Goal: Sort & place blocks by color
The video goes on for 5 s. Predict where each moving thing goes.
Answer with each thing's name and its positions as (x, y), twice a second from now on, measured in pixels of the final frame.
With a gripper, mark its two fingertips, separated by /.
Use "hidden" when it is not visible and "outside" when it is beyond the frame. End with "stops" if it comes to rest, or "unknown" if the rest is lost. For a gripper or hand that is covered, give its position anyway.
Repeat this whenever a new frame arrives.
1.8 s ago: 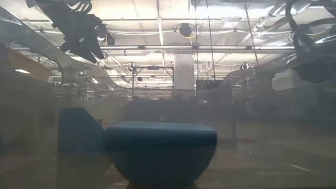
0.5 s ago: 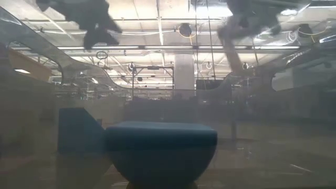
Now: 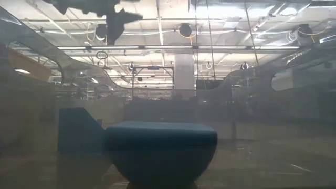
robot's left gripper: (141, 19)/(139, 2) outside outside outside outside outside outside outside outside outside (164, 7)/(164, 4)
robot's right gripper: outside outside outside outside outside outside outside outside outside outside outside/(187, 12)

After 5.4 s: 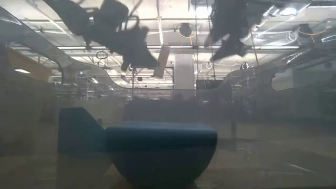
robot's left gripper: (157, 64)/(159, 62) (154, 90)/(158, 87) (160, 81)/(166, 72) (167, 61)/(170, 51) (169, 53)/(172, 41) (170, 50)/(172, 38) (169, 51)/(171, 40) (166, 57)/(168, 46) (165, 59)/(167, 49) (165, 60)/(167, 50) (164, 62)/(165, 53)
robot's right gripper: (203, 36)/(209, 51) (230, 64)/(240, 81) (237, 75)/(251, 99) (232, 24)/(240, 58) (267, 21)/(281, 56) outside outside outside outside outside outside

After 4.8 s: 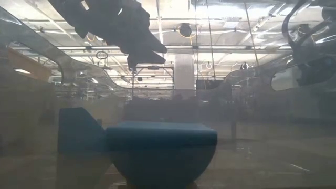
blue rectangular block: hidden hidden hidden (223, 78) (203, 44) (201, 11) (210, 12) (234, 73) (269, 155) stops
robot's left gripper: (165, 61)/(166, 51) (162, 64)/(164, 55) (162, 64)/(164, 55) (162, 65)/(164, 55) (162, 65)/(164, 55) (162, 65)/(164, 55) (162, 64)/(165, 54) (162, 65)/(165, 54) (149, 30)/(149, 17) (105, 10)/outside (84, 12)/(82, 0)
robot's right gripper: outside outside outside (238, 92)/(244, 97) (186, 31)/(190, 41) outside outside outside outside outside outside/(224, 5)

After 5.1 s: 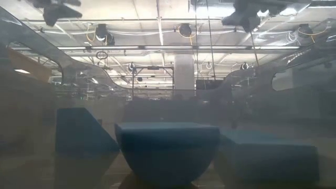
robot's left gripper: (84, 15)/(82, 5) (98, 42)/(98, 32) (99, 54)/(99, 44) (99, 54)/(98, 44) (98, 59)/(97, 49) stops
robot's right gripper: outside/(224, 10) (235, 24)/(227, 39) (252, 20)/(241, 36) (263, 23)/(251, 39) (266, 29)/(254, 44) stops

